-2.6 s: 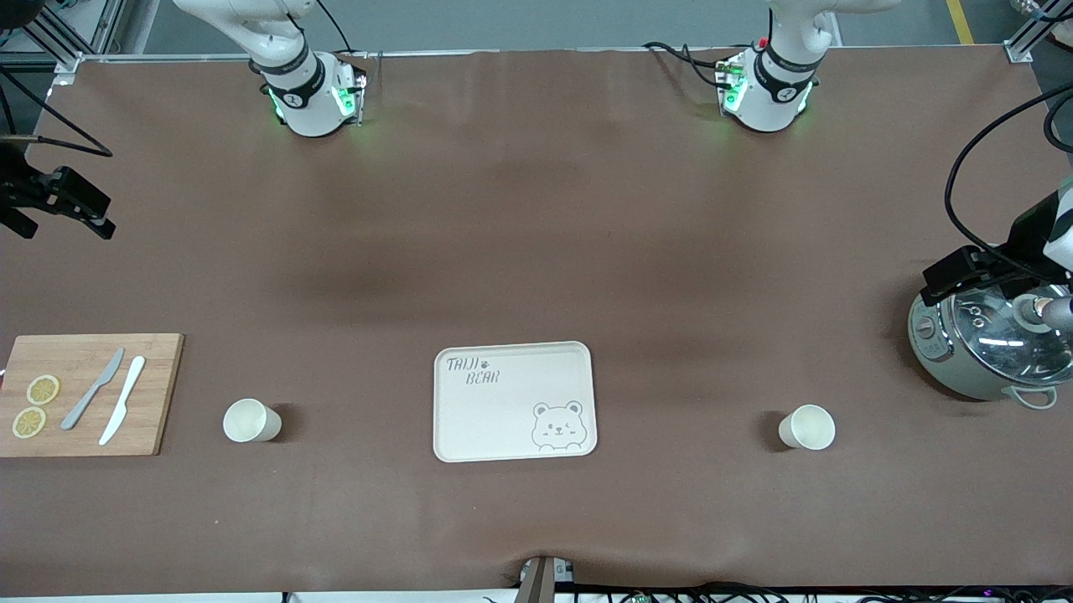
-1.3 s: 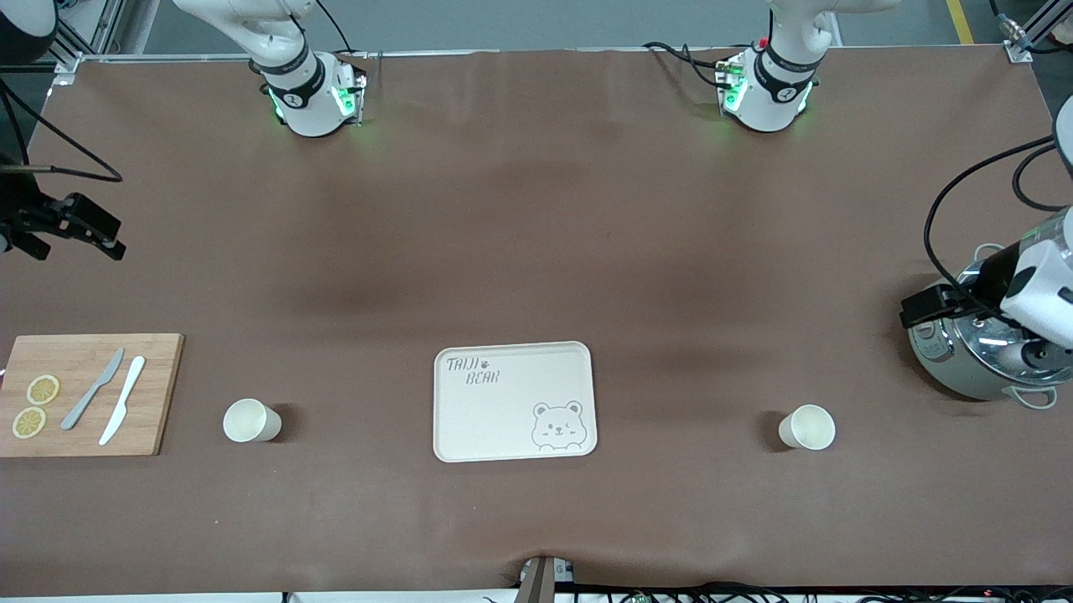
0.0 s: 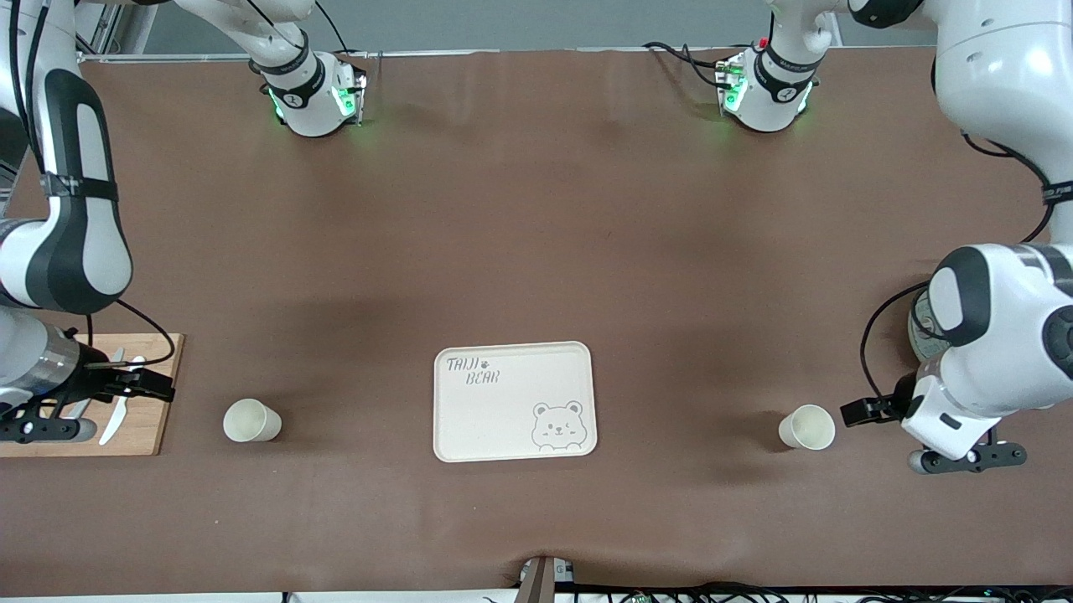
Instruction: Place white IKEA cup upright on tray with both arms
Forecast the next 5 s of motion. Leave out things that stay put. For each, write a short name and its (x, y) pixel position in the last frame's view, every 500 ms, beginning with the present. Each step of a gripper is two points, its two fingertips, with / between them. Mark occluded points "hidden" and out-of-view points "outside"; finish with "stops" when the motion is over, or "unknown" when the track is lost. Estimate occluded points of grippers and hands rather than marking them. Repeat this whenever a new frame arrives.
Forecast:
white cup: (252, 420) (252, 420) (252, 420) (252, 420) (252, 420) (252, 421) (253, 425) (253, 432) (260, 432) (299, 425) (372, 417)
white cup: (806, 427) (806, 427) (806, 427) (806, 427) (806, 428) (805, 438) (797, 451) (770, 454) (719, 447) (672, 433) (632, 420)
robot's left gripper: (849, 421)/(904, 415) (825, 445)/(877, 439) (807, 440)/(855, 435) (801, 435)/(845, 430) (815, 435)/(827, 434) (818, 438)/(820, 438) (816, 453)/(818, 453) (786, 455)/(787, 454) (730, 445)/(732, 444) (683, 431)/(685, 430) (642, 415)/(644, 414)
robot's right gripper: (114, 397)/(170, 396) (137, 407)/(190, 406) (156, 418)/(206, 417) (170, 424)/(219, 422) (182, 430)/(229, 429) (199, 432)/(245, 430) (212, 434)/(247, 432) (240, 436)/(242, 436) (240, 436)/(242, 436) (271, 428)/(273, 428) (359, 411)/(361, 412)

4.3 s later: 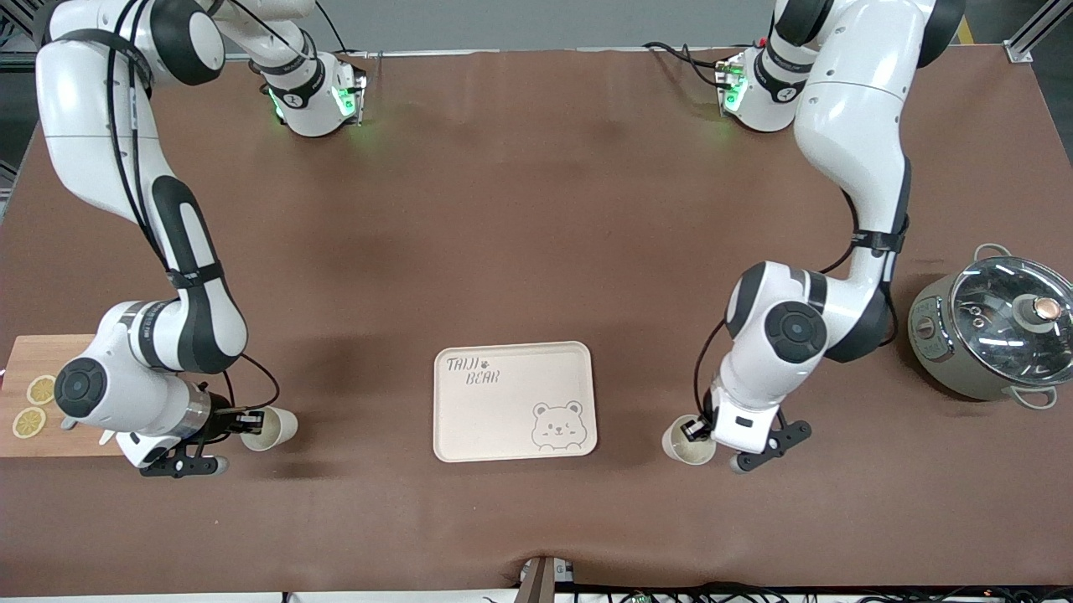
white cup: (268, 429) (341, 421) (419, 406) (457, 404) (470, 403) stops
white cup: (689, 439) (649, 426) (611, 411) (583, 400) (570, 392) stops
robot's left gripper: (700, 436)/(702, 435) (660, 423)/(662, 422) (619, 406)/(621, 405) (594, 396)/(595, 395) (581, 388)/(583, 387) (571, 391)/(588, 382) (564, 404)/(605, 383) (599, 422)/(641, 395) (647, 408)/(695, 380) (723, 385)/(777, 361) (792, 360)/(853, 344)
robot's right gripper: (256, 429)/(258, 429) (316, 422)/(318, 422) (421, 396)/(424, 397) (447, 400)/(449, 401) (461, 399)/(463, 400) (454, 398)/(467, 404) (432, 392)/(474, 410) (384, 360)/(434, 377) (283, 290)/(341, 301) (119, 241)/(182, 244) (25, 234)/(91, 239)

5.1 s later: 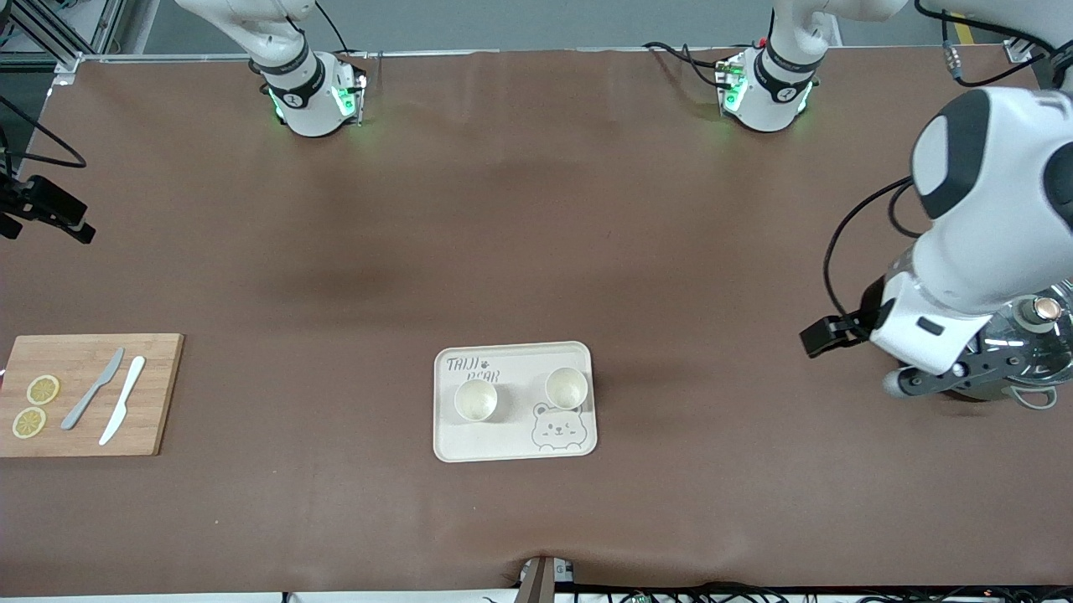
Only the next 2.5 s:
robot's left gripper: (812, 351)/(875, 338) (881, 324)/(950, 320) (918, 319)/(989, 314) (944, 312)/(1018, 306) (961, 313)/(1034, 305) (959, 314)/(1029, 309)

